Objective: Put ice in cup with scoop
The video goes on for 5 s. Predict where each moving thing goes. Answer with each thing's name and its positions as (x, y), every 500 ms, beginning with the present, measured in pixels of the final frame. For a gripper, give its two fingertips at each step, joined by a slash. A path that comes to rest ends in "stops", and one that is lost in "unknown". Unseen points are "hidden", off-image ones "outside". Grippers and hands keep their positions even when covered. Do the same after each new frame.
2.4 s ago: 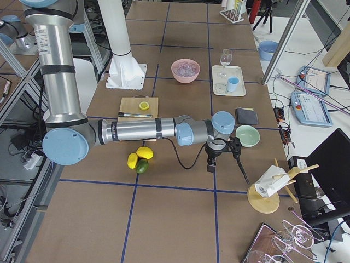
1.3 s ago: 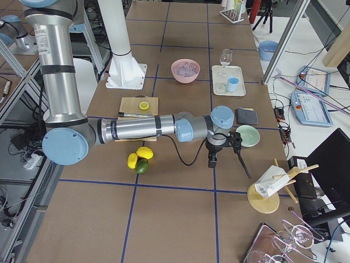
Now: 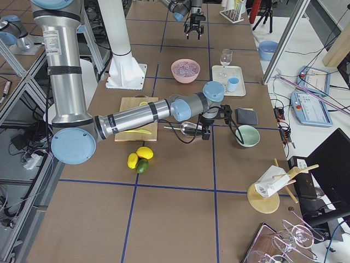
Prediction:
metal scoop: (188, 129) (188, 129) (188, 129) (188, 129) (188, 129) (188, 129) (188, 126) (189, 119) (190, 112) (194, 89) (191, 78)
robot's left gripper: (198, 40)/(188, 40) (191, 55)/(180, 54) (191, 60)/(180, 60) stops
robot's right gripper: (202, 123)/(204, 138) (193, 109)/(194, 123) (181, 109)/(180, 123) (171, 116)/(169, 128) (169, 120)/(167, 132) (171, 121)/(169, 132) (172, 125)/(170, 133) (172, 127)/(171, 130) (173, 113)/(172, 116) (178, 92)/(179, 94) (176, 71)/(177, 73)

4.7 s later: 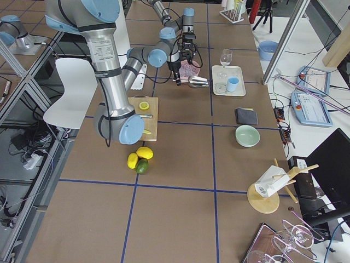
metal scoop: (195, 82) (190, 77) (184, 72) (179, 67) (179, 67) (180, 68) (181, 70) (181, 71) stops
robot's right gripper: (178, 84)/(179, 86) (174, 70)/(175, 71) (169, 68)/(171, 69) (169, 66)/(172, 67) (170, 66)/(173, 67) (172, 64)/(174, 65) (173, 66)/(175, 67) (173, 68)/(176, 69) (174, 71)/(177, 72) (173, 77)/(176, 78) (171, 80)/(174, 81)

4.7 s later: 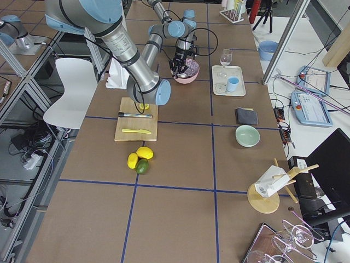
metal scoop: (183, 73) (183, 73) (183, 73) (183, 72) (183, 71) (183, 70) (182, 69) (183, 68) (184, 66) (185, 65) (191, 66)

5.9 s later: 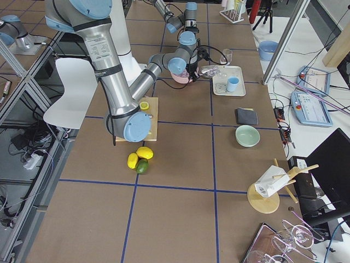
metal scoop: (207, 72) (216, 74) (220, 75) (221, 75) (220, 74) (219, 77) (218, 80) (216, 88) (208, 109) (201, 127) (197, 127)
robot's left gripper: (195, 54)/(184, 54) (195, 54)/(183, 54) (195, 54)/(183, 54) (195, 54)/(183, 54) (195, 54)/(183, 53) (195, 53)/(183, 53) (195, 53)/(183, 53) (198, 49)/(187, 49) (204, 40)/(193, 41) (209, 30)/(199, 32) (211, 25)/(203, 27)
robot's right gripper: (192, 79)/(194, 81) (202, 80)/(203, 82) (203, 79)/(205, 82) (207, 78)/(208, 80) (207, 74)/(208, 76) (208, 72)/(209, 74) (206, 74)/(208, 76) (199, 89)/(200, 92) (189, 109)/(189, 111) (182, 125)/(181, 128) (176, 127)/(176, 130)

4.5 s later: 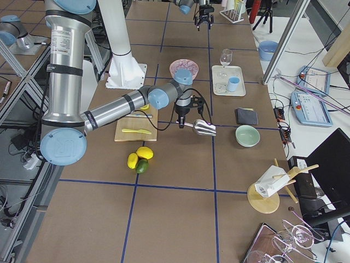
metal scoop: (201, 127) (197, 127) (193, 128) (190, 128) (189, 129) (190, 129) (190, 130) (190, 130) hidden hidden hidden
robot's left gripper: (209, 30)/(199, 32) (211, 25)/(203, 27) (212, 19)/(205, 23) (212, 18)/(204, 22) (212, 18)/(205, 22) (211, 16)/(204, 20) (211, 4)/(205, 9) outside outside outside outside
robot's right gripper: (181, 125)/(181, 128) (176, 127)/(176, 130) (173, 125)/(173, 128) (172, 127)/(172, 130) (172, 129)/(172, 131) (172, 125)/(172, 135) (178, 121)/(177, 133) (192, 135)/(193, 150) (202, 152)/(206, 169) (204, 153)/(207, 171) (207, 154)/(211, 171)

